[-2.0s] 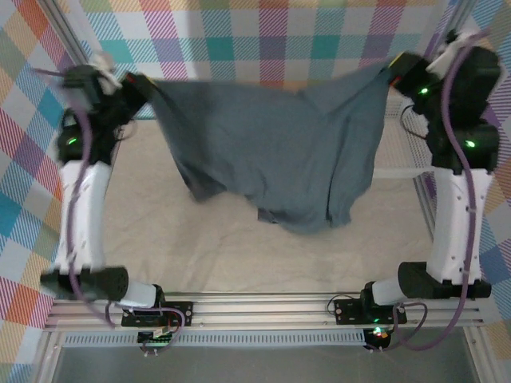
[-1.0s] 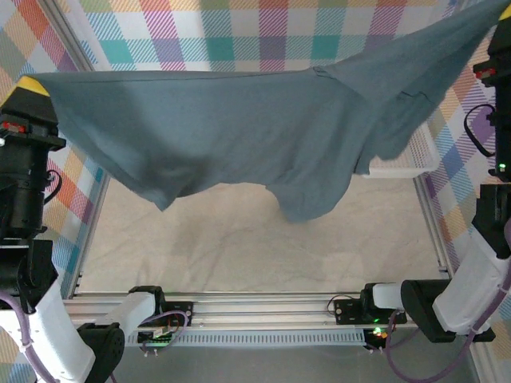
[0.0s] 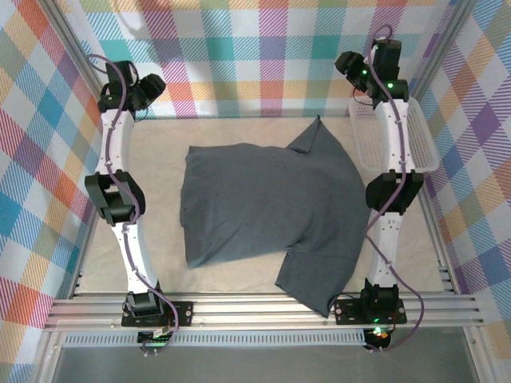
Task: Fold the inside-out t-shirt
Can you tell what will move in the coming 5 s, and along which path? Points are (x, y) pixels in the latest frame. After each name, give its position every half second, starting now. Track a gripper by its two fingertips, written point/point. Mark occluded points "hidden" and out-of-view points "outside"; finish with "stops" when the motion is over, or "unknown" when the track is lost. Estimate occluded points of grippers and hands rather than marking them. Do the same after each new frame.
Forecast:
dark gray t-shirt: (281, 212) (282, 212) (275, 208) (262, 198) (257, 193) (257, 193) (257, 193) (258, 193) (260, 196) (263, 197) (262, 191)
robot's left gripper: (152, 94)/(161, 84) (218, 173)/(222, 170) (203, 187)/(203, 187) (185, 163)/(186, 162) (166, 150)/(173, 141) (168, 208)/(177, 199) (160, 227)/(170, 217) (160, 237)/(170, 229) (163, 234)/(163, 234) (158, 246)/(158, 246) (163, 217)/(163, 217)
robot's right gripper: (339, 61)/(348, 70) (331, 173)/(335, 176) (318, 193)/(318, 193) (292, 173)/(292, 173) (326, 182)/(330, 185) (321, 240)/(325, 244) (328, 230)/(328, 230) (330, 232)/(330, 232) (339, 236)/(339, 236) (346, 239)/(347, 239) (340, 211)/(341, 211)

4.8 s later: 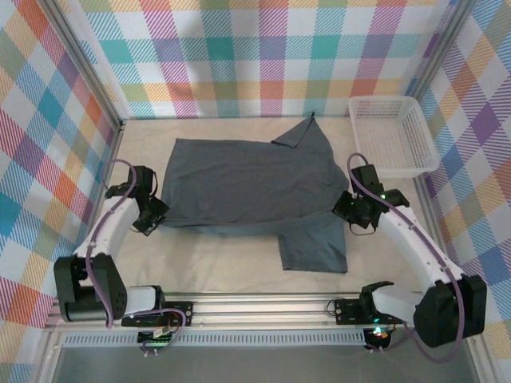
dark gray t-shirt: (263, 192) (262, 189) (261, 186) (261, 186) (259, 181) (258, 178) (258, 184) (259, 222) stops
robot's left gripper: (157, 223)/(158, 223) (164, 201)/(164, 201) (160, 213)/(165, 209) (185, 204)/(195, 195) (186, 200)/(198, 191) (185, 191)/(188, 189) (184, 198)/(185, 198) (173, 224)/(184, 213) (164, 194)/(182, 182) (160, 187)/(178, 176) (162, 180)/(176, 174)
robot's right gripper: (342, 212)/(343, 212) (342, 200)/(343, 200) (333, 198)/(342, 203) (326, 243)/(335, 247) (301, 177)/(302, 178) (324, 180)/(325, 181) (336, 202)/(336, 202) (335, 202)/(344, 206) (324, 167)/(334, 168) (326, 169)/(326, 169) (326, 171)/(326, 171)

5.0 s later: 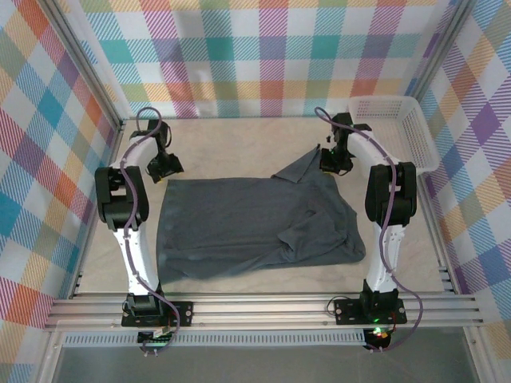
dark gray t-shirt: (259, 222) (259, 222) (259, 223) (260, 227) (261, 231) (261, 233) (261, 234) (259, 236) (256, 238) (256, 238) (251, 225)
robot's left gripper: (162, 180)/(176, 174) (167, 183)/(173, 181) (162, 184)/(162, 184) (157, 185)/(158, 185) (159, 209)/(159, 209) (155, 221)/(164, 215) (157, 196)/(168, 188) (158, 204)/(169, 196) (164, 202)/(176, 194) (203, 213)/(203, 213) (215, 197)/(215, 197)
robot's right gripper: (326, 171)/(326, 171) (326, 171)/(326, 171) (334, 172)/(335, 172) (336, 173)/(336, 173) (340, 189)/(340, 189) (336, 202)/(346, 206) (325, 168)/(335, 174) (329, 175)/(330, 175) (345, 239)/(355, 247) (331, 213)/(331, 213) (328, 215)/(328, 215)

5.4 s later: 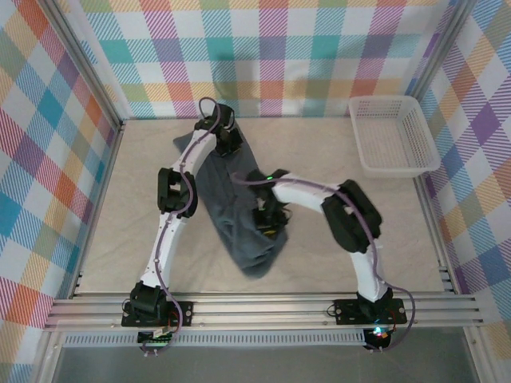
dark gray t-shirt: (232, 195) (220, 204) (220, 204) (220, 205) (220, 205) (220, 206) (220, 207) (220, 207) (223, 211) (225, 210) (222, 181)
robot's left gripper: (237, 147)/(237, 147) (217, 138)/(222, 135) (190, 206)/(199, 200) (184, 225)/(197, 214) (183, 252)/(197, 238) (188, 269)/(205, 256) (190, 270)/(198, 263) (197, 267)/(205, 258) (197, 269)/(197, 268) (200, 260)/(200, 260) (188, 180)/(188, 180)
robot's right gripper: (266, 233)/(267, 233) (264, 234)/(268, 233) (262, 248)/(262, 248) (266, 268)/(273, 267) (249, 237)/(260, 238) (254, 249)/(263, 249) (255, 249)/(259, 250) (254, 250)/(259, 250) (263, 250)/(263, 250) (267, 241)/(267, 241) (248, 159)/(248, 159)

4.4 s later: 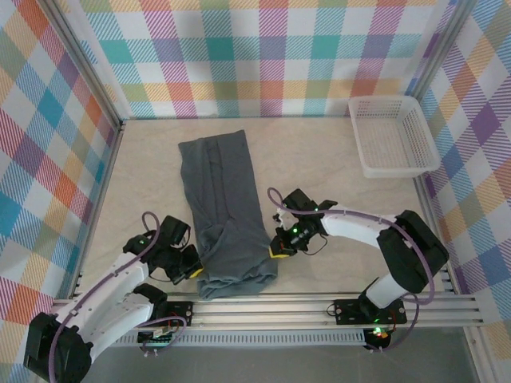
dark gray t-shirt: (226, 215) (222, 187) (220, 169) (220, 168) (220, 168) (238, 209) (242, 220) stops
robot's left gripper: (199, 270)/(199, 270) (192, 197)/(192, 197) (176, 152)/(185, 143) (176, 183)/(187, 170) (197, 191)/(199, 189) (213, 251)/(220, 246) (208, 236)/(223, 226) (208, 221)/(213, 218) (205, 184)/(212, 176) (181, 185)/(196, 170) (187, 197)/(203, 184)
robot's right gripper: (272, 255)/(272, 255) (251, 172)/(251, 172) (234, 129)/(244, 133) (263, 165)/(276, 171) (254, 184)/(254, 184) (279, 234)/(287, 236) (269, 209)/(281, 213) (265, 205)/(265, 205) (255, 167)/(263, 173) (265, 167)/(281, 172) (256, 172)/(271, 172)

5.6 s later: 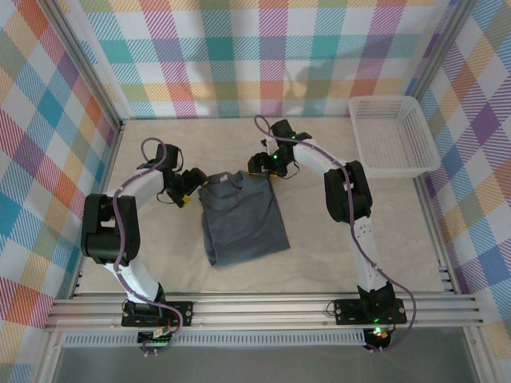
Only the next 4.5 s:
dark gray t-shirt: (243, 218) (243, 218) (243, 218) (243, 218) (244, 218) (232, 133) (242, 197) (242, 198) (237, 188) (234, 183)
robot's left gripper: (191, 199)/(205, 184) (191, 198)/(206, 183) (193, 198)/(206, 184) (201, 192)/(211, 183) (213, 185)/(213, 184) (199, 115)/(199, 115) (214, 221)/(214, 220) (207, 192)/(208, 192) (200, 187)/(202, 186) (183, 185)/(196, 174)
robot's right gripper: (250, 173)/(266, 175) (249, 174)/(264, 178) (260, 181)/(260, 181) (260, 181)/(260, 181) (259, 181)/(259, 181) (261, 111)/(261, 111) (280, 209)/(280, 209) (272, 177)/(272, 177) (265, 171)/(265, 172) (256, 163)/(272, 168)

